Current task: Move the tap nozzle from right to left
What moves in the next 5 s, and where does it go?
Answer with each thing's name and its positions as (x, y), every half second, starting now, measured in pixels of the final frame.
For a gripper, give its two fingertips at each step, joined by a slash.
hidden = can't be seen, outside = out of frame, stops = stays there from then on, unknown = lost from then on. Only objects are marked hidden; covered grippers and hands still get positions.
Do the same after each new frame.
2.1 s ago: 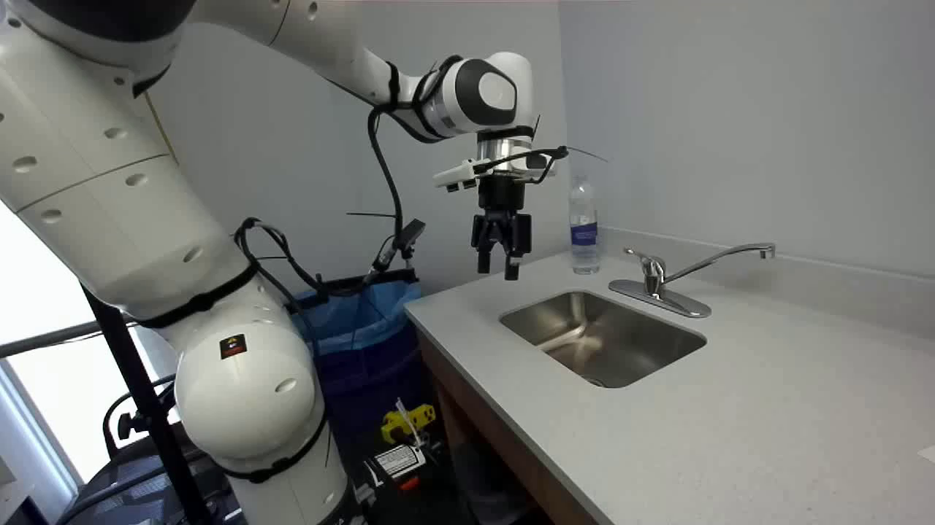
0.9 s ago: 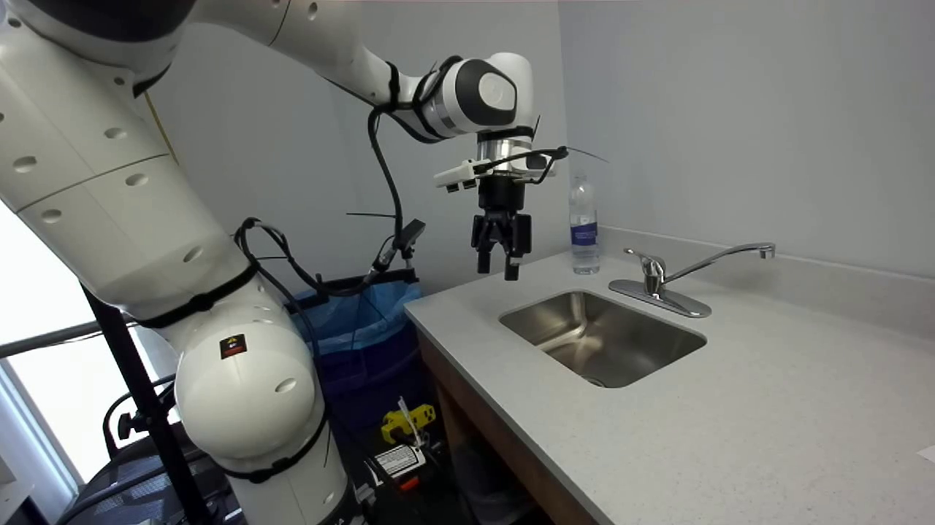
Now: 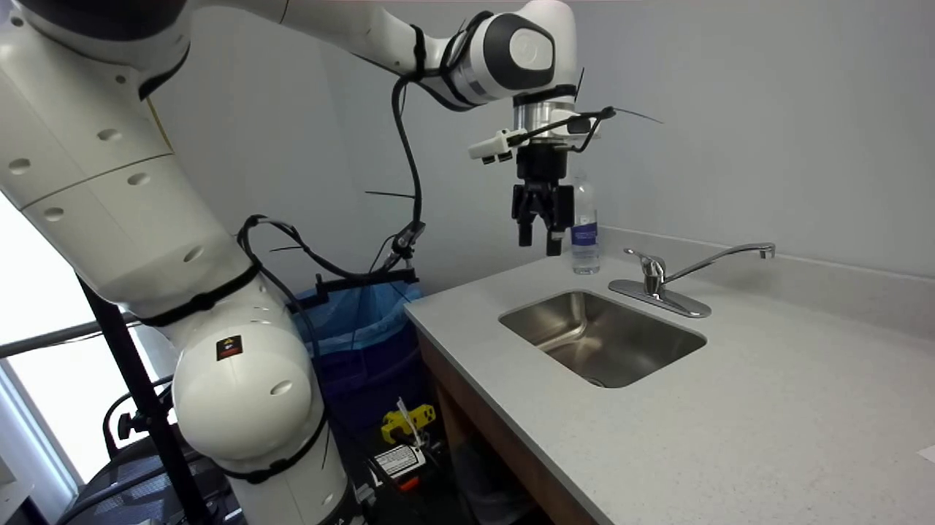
gripper: (555, 255)/(528, 246) (622, 214)/(591, 207) (688, 168)/(648, 168) (701, 157)/(660, 158) (705, 164)/(665, 164) (730, 165)/(690, 166) (732, 177)/(696, 179) (734, 201)/(700, 203) (735, 216)/(702, 215) (735, 214)/(703, 214) (728, 240)/(696, 238)

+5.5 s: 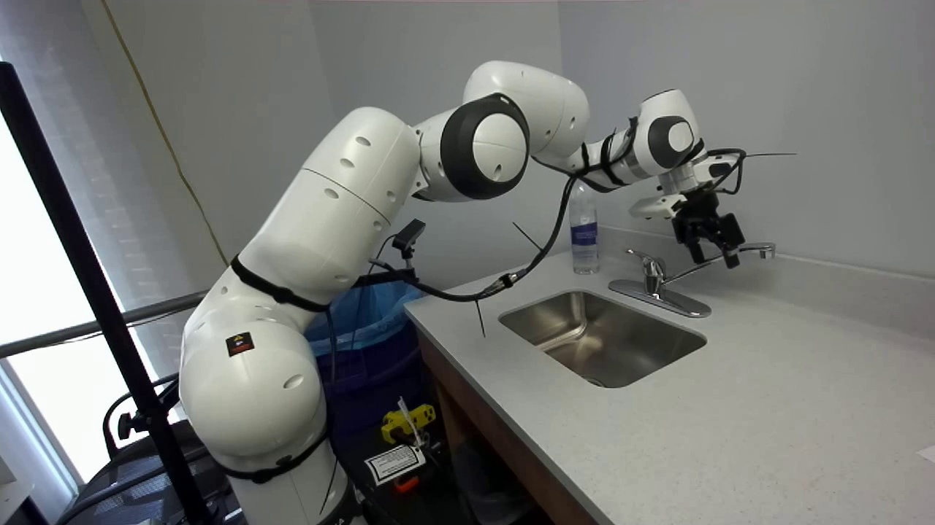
chrome tap nozzle: (717, 261) (717, 261) (717, 261) (715, 263) (713, 264) (711, 266) (706, 268) (700, 270) (693, 272) (683, 273) (669, 274)
gripper: (733, 266)/(701, 261) (739, 265)/(707, 260) (751, 271)/(718, 265) (752, 272)/(717, 267) (751, 273)/(715, 269) (747, 277)/(714, 270) (737, 283)/(711, 273) (719, 289)/(706, 275) (720, 301)/(723, 287) (699, 302)/(715, 293) (680, 301)/(692, 298)

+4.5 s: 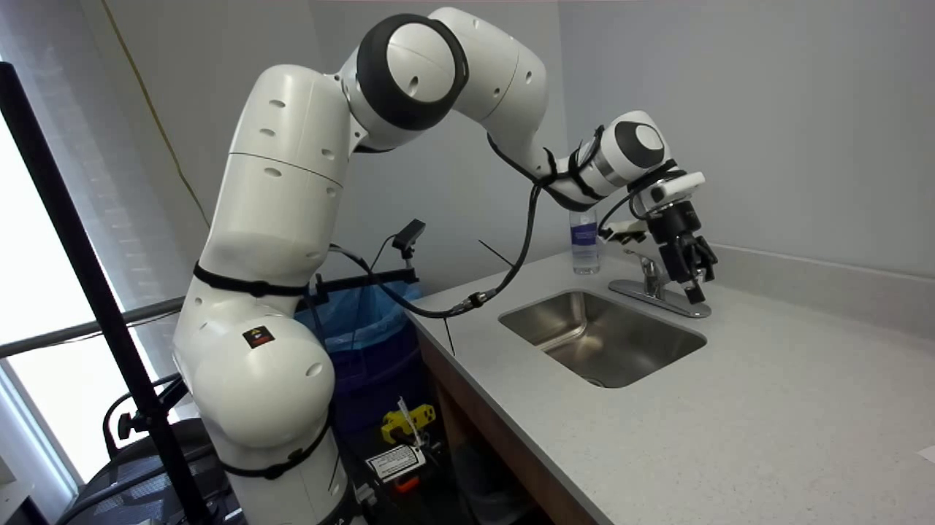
chrome tap nozzle: (684, 273) (670, 274) (659, 274) (632, 273) (621, 271) (611, 268) (607, 264) (609, 260) (614, 256) stops
gripper: (700, 302)/(716, 293) (681, 301)/(693, 298) (677, 299)/(680, 299) (660, 304)/(652, 305) (653, 303)/(636, 305) (630, 297)/(611, 298) (621, 292)/(602, 289) (618, 285)/(598, 277) (614, 286)/(596, 275) (620, 287)/(602, 275) (628, 288)/(609, 276)

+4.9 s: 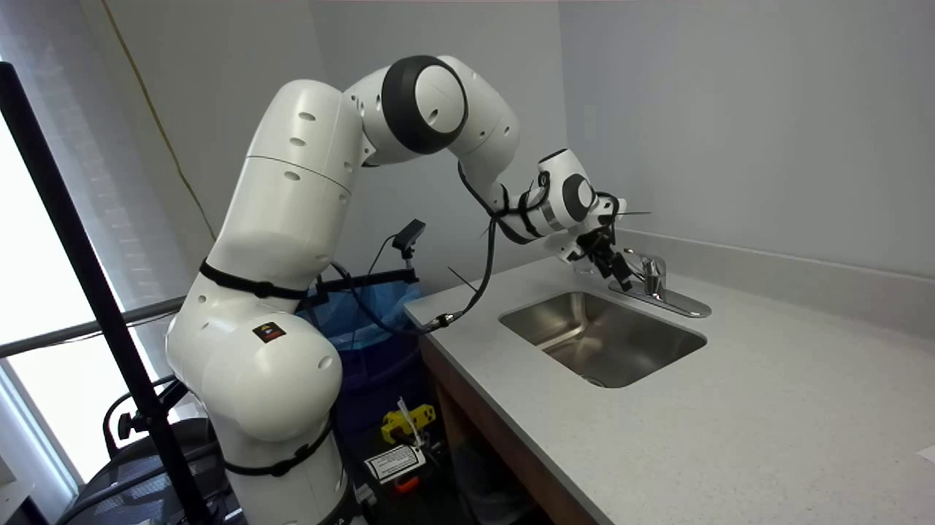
gripper: (626, 288)/(607, 276) (631, 287)/(612, 275) (632, 281)/(613, 269) (632, 276)/(615, 262) (637, 273)/(617, 261) (673, 247)/(643, 243) (686, 230)/(653, 229) (687, 218)/(653, 216) (690, 210)/(654, 209) (687, 207)/(650, 207) (669, 214)/(633, 208)

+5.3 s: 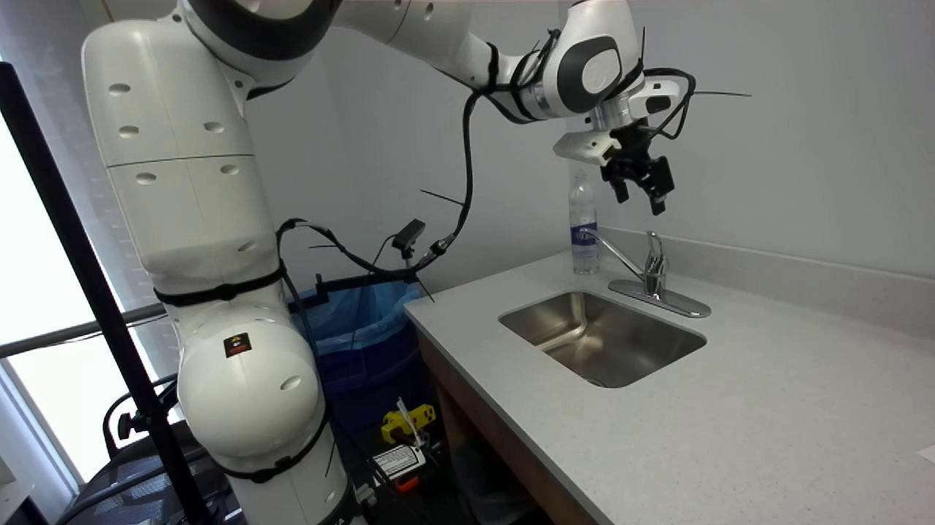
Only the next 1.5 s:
gripper: (659, 212)/(626, 202) (649, 204)/(615, 189) (638, 202)/(604, 185) (637, 202)/(602, 185)

